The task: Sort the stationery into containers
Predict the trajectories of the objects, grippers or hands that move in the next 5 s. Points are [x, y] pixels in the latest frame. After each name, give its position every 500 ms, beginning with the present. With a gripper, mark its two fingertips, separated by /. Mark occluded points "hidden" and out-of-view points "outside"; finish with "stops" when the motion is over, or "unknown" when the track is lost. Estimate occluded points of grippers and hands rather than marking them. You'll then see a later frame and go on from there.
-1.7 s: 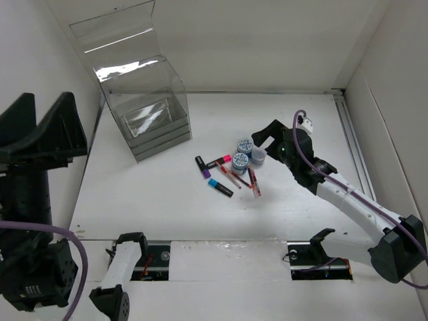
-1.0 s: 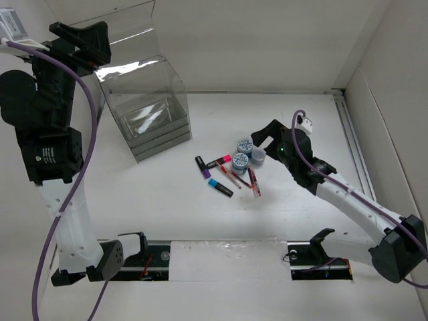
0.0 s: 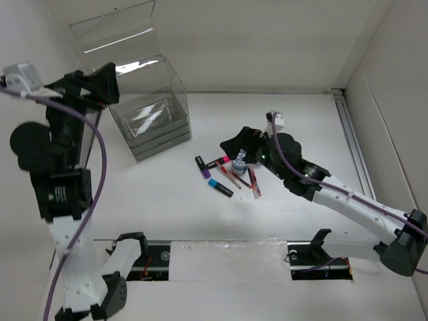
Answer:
robot's left gripper: [81, 70]/[113, 62] [69, 119]/[101, 104] [47, 86]/[83, 68] [95, 22]/[121, 10] [189, 29]/[213, 27] [182, 73]/[208, 73] [222, 114]/[239, 116] [218, 143]/[245, 148] [228, 166]/[251, 174] [231, 161]/[254, 169] [233, 160]/[253, 167]
robot's right gripper: [222, 143]/[240, 144] [205, 131]/[212, 125] [195, 128]/[207, 119] [192, 127]/[207, 118] [189, 122]/[205, 113] [209, 119]/[226, 112] [262, 122]/[268, 123] [283, 116]/[299, 130] [282, 124]/[297, 137] [280, 124]/[295, 137] [278, 125]/[292, 138]

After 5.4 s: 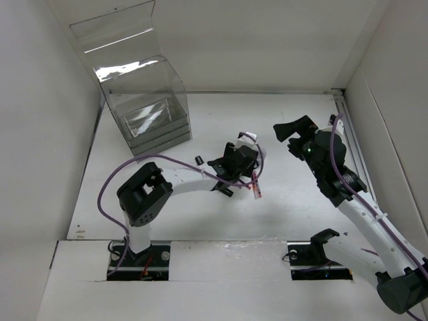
blue-lidded jar: hidden [217, 127] hidden hidden hidden [165, 110] [165, 110] [165, 110] [165, 110] hidden [165, 110]
blue-lidded jar: hidden [245, 148] [245, 148] [245, 148] [245, 148] [245, 148] [245, 148] [245, 148] [232, 138] [192, 106] hidden
robot's left gripper: [234, 159]/[248, 164] [204, 123]/[220, 122] [161, 111]/[175, 104] [154, 107]/[168, 100] [152, 109]/[172, 98] [218, 133]/[243, 134] [236, 136]/[259, 140] [237, 142]/[256, 147] [234, 139]/[248, 142] [175, 102]/[191, 96] [134, 108]/[147, 99]

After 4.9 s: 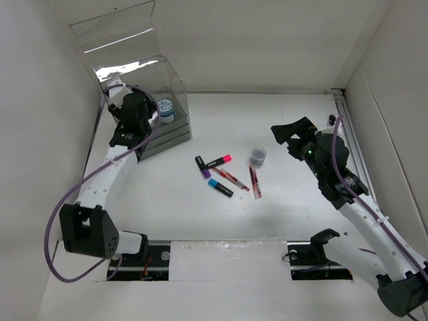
robot's left gripper: [132, 109]/[145, 99] [135, 101]/[148, 92] [136, 104]/[154, 92] [166, 97]/[186, 86] [238, 151]/[262, 156] [252, 147]/[275, 153] [255, 153]/[267, 157] [245, 142]/[259, 144] [149, 105]/[161, 96] [138, 113]/[150, 105] [133, 118]/[149, 105]
robot's right gripper: [274, 126]/[287, 138] [272, 127]/[286, 139] [272, 127]/[286, 139] [279, 132]/[281, 134] [291, 122]/[303, 136] [292, 123]/[304, 137] [291, 123]/[303, 137] [293, 124]/[305, 137] [290, 125]/[301, 138] stops

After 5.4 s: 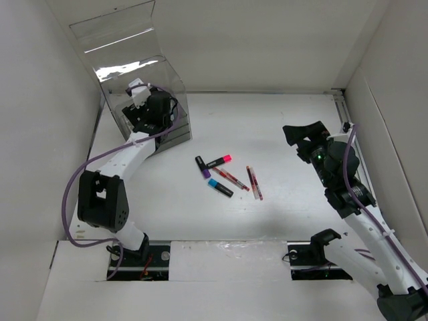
robot's left gripper: [136, 117]/[153, 104] [142, 77]/[143, 76] [97, 1]/outside outside [133, 31]/[137, 29] [87, 50]/[92, 45] [56, 74]/[59, 69] [47, 22]/[54, 7] [46, 10]/[47, 7] [58, 12]/[58, 10] [74, 15]/[74, 14]
robot's right gripper: [286, 126]/[297, 138] [290, 132]/[290, 132] [286, 133]/[286, 133] [283, 134]/[283, 134] [279, 134]/[279, 134] [277, 135]/[277, 135] [272, 136]/[272, 136] [264, 139]/[264, 139] [261, 140]/[261, 140] [258, 142]/[258, 142] [258, 142]/[258, 142]

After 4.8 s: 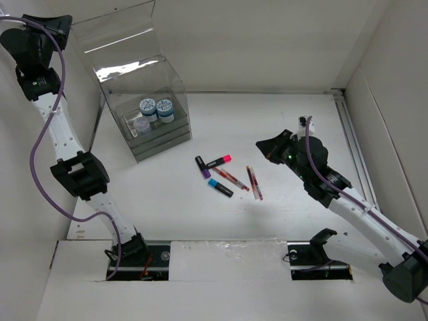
clear organizer lid: [120, 40] [121, 43] [120, 41] [120, 40] [120, 40] [120, 40] [127, 53] [137, 75] [142, 92] stops
robot's left gripper: [68, 17]/[68, 15] [77, 17]/[77, 16] [91, 23]/[92, 21] [64, 11]/[64, 9] [55, 12]/[55, 10] [63, 19]/[64, 16] [74, 20]/[74, 18] [84, 37]/[84, 36] [92, 55]/[93, 54] [125, 124]/[127, 122] [140, 154]/[143, 152]
robot's right gripper: [257, 142]/[257, 142] [259, 141]/[259, 141] [264, 139]/[264, 139] [263, 140]/[263, 140] [260, 141]/[260, 141] [259, 142]/[259, 142] [258, 142]/[258, 142] [261, 140]/[261, 140] [260, 141]/[260, 141] [254, 144]/[254, 144] [229, 146]/[231, 147]

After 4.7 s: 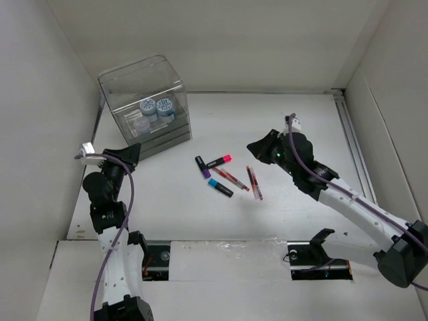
clear organizer drawer: [157, 134] [157, 134] [157, 134] [157, 134] [160, 139] [163, 143] [164, 146] stops
robot's left gripper: [136, 145]/[138, 143] [143, 161]/[146, 158] [149, 163]/[154, 160] [152, 163]/[157, 160] [153, 163]/[159, 160] [151, 160]/[157, 157] [150, 159]/[157, 156] [150, 159]/[156, 156] [150, 159]/[157, 156] [150, 155]/[157, 152] [158, 155]/[169, 153]
robot's right gripper: [248, 145]/[248, 145] [205, 140]/[207, 142] [178, 135]/[181, 138] [167, 133]/[169, 136] [168, 137]/[168, 137] [177, 148]/[177, 148] [181, 153]/[181, 153] [180, 155]/[180, 155] [172, 160]/[176, 164] [178, 160]/[186, 166] [209, 167]/[219, 170]

